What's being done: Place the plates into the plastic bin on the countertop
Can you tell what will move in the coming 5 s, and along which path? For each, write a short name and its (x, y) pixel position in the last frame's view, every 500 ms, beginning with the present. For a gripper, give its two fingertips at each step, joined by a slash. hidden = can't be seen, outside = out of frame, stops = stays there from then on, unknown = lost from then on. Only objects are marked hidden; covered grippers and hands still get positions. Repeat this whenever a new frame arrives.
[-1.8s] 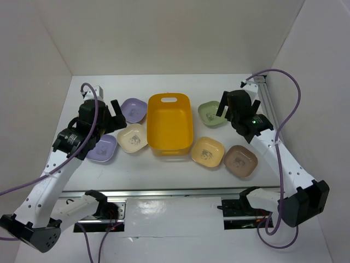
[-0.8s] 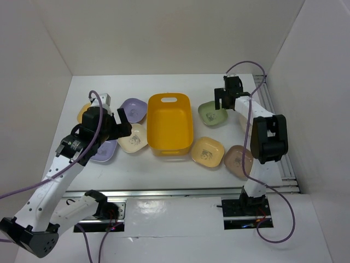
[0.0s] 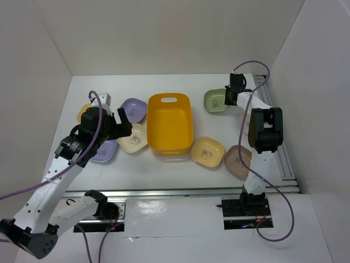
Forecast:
green plate: (217, 101) (199, 69) (171, 100) (171, 116) (170, 120) stops
purple plate: (102, 148) (102, 148) (102, 148) (102, 148) (102, 148) (102, 148) (102, 148) (100, 149) (97, 127) (135, 105) (163, 106)
robot's left gripper: (112, 127)/(131, 125) (110, 129)/(130, 126) (102, 130)/(122, 125) (94, 136)/(114, 129) (91, 147)/(107, 134) (95, 165)/(106, 150) (95, 171)/(102, 156) (90, 165)/(91, 163) (84, 144)/(84, 143) (126, 108)/(127, 107) (155, 117)/(155, 117)
robot's right gripper: (230, 103)/(230, 103) (215, 72)/(215, 72) (181, 105)/(181, 105) (180, 112)/(182, 112) (165, 111)/(183, 108) (151, 108)/(168, 100) (152, 116)/(168, 107) (152, 116)/(168, 106) (160, 106)/(178, 99) (211, 107)/(230, 113) (218, 124)/(236, 128)

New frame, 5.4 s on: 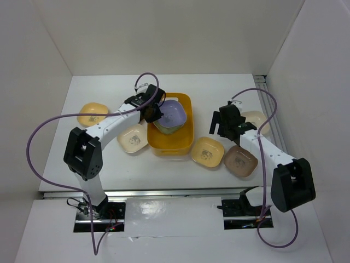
yellow plate: (208, 152) (208, 152) (208, 152) (208, 151) (210, 144) (208, 115) (195, 97) (174, 103) (168, 118) stops
cream plate: (133, 138) (133, 138) (133, 138) (133, 138) (133, 138) (133, 138) (133, 138) (133, 138) (133, 138) (133, 138) (123, 124)
purple plate: hidden hidden hidden (133, 110) hidden hidden hidden (133, 110) (133, 110) (133, 109) (134, 95)
robot's left gripper: (156, 118)/(157, 118) (151, 121)/(161, 116) (158, 118)/(176, 112) (153, 115)/(171, 110) (151, 118)/(169, 113) (141, 119)/(159, 114) (118, 126)/(135, 116) (112, 146)/(127, 134) (116, 148)/(129, 138) (121, 149)/(127, 144) (110, 142)/(110, 142)
robot's right gripper: (214, 130)/(232, 133) (207, 132)/(226, 134) (207, 141)/(224, 142) (209, 141)/(225, 142) (217, 139)/(229, 141) (224, 117)/(224, 117) (214, 92)/(214, 92) (184, 101)/(184, 101) (166, 110)/(182, 102) (157, 100)/(174, 90) (164, 105)/(181, 97)

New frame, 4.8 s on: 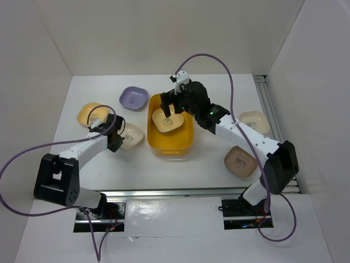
cream plate: (129, 136) (125, 112) (165, 108) (168, 118) (167, 117) (167, 117) (167, 117) (167, 117) (167, 117) hidden hidden
cream plate: (254, 123) (254, 123) hidden hidden (254, 123) (249, 121) (222, 101) (183, 90) (168, 114) stops
robot's left gripper: (118, 145)/(118, 145) (115, 120)/(115, 120) (152, 115)/(152, 115) (150, 124)/(161, 114) (155, 121)/(169, 110) (138, 125)/(154, 115) (120, 135)/(134, 123) (113, 142)/(126, 129) (106, 132)/(117, 118) (84, 127)/(94, 113) (90, 137)/(98, 126)
robot's right gripper: (161, 105)/(177, 96) (183, 94)/(202, 91) (211, 88)/(230, 91) (222, 103)/(239, 109) (229, 115)/(245, 120) (238, 120)/(239, 120) (215, 99)/(215, 99) (157, 84)/(157, 84) (153, 116)/(154, 116) (147, 121)/(161, 109) (139, 126)/(153, 110)

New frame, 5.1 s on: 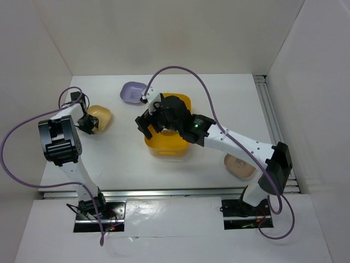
yellow plate: (97, 118) (104, 110) (146, 106) (162, 112) (168, 116) (167, 116) (167, 116) (167, 116) (167, 116) hidden hidden
brown plate: (241, 161) (241, 161) (241, 161) (241, 161) (241, 161) (241, 159) (230, 138) (207, 101) (173, 100) (167, 116) (167, 116)
robot's left gripper: (93, 133)/(96, 128) (93, 125)/(93, 125) (135, 119)/(135, 119) (154, 122)/(154, 122) (157, 129)/(168, 118) (152, 116)/(167, 103) (119, 121)/(133, 108) (117, 130)/(131, 118) (114, 131)/(126, 118) (113, 132)/(124, 120) (121, 120)/(129, 107)
robot's right gripper: (139, 127)/(153, 111) (182, 114)/(201, 110) (216, 131)/(234, 137) (220, 140)/(238, 147) (220, 142)/(237, 149) (221, 150)/(236, 158) (227, 136)/(227, 136) (201, 89)/(201, 89) (161, 105)/(162, 105) (144, 111)/(159, 98) (153, 115)/(170, 101)

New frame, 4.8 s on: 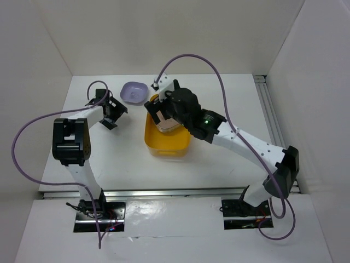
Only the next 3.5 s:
purple plate: (134, 93) (134, 93) (134, 93) (125, 95) (117, 84) (153, 94) (167, 111) (167, 115)
robot's left gripper: (117, 125)/(126, 113) (126, 113)/(131, 100) (127, 110)/(131, 100) (120, 106)/(120, 106) (107, 102)/(107, 102) (146, 103)/(146, 103) (151, 120)/(161, 108) (137, 114)/(152, 102)
robot's right gripper: (149, 109)/(166, 95) (157, 121)/(173, 109) (158, 121)/(173, 109) (159, 119)/(174, 107) (165, 113)/(182, 105) (180, 106)/(200, 102) (186, 107)/(207, 104) (191, 112)/(211, 109)

